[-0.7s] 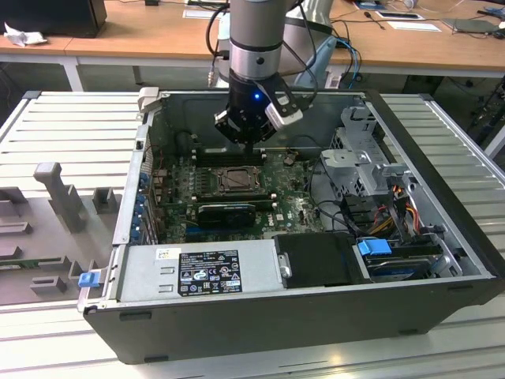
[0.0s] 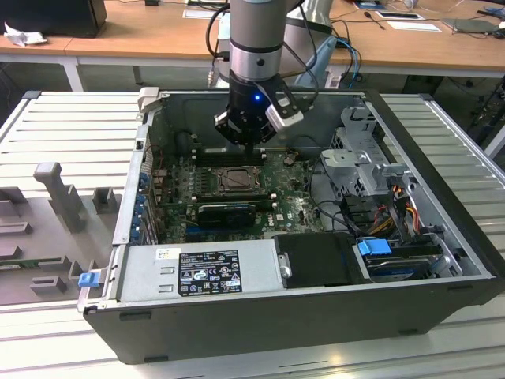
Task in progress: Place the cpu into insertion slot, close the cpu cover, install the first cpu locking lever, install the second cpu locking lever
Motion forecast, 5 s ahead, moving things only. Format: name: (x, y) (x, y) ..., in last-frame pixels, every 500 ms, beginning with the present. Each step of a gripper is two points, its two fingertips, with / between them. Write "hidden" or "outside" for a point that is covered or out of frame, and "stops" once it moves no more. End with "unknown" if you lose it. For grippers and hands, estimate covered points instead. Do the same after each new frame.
gripper: (248, 159)/(248, 159) (248, 160)/(248, 160) (248, 162)/(248, 162) (249, 162)/(249, 162) (249, 161)/(249, 161) (249, 167)/(249, 167) (248, 175)/(248, 175) (246, 179)/(246, 179) (238, 183)/(238, 183) (228, 187)/(228, 187) (225, 192)/(224, 192)

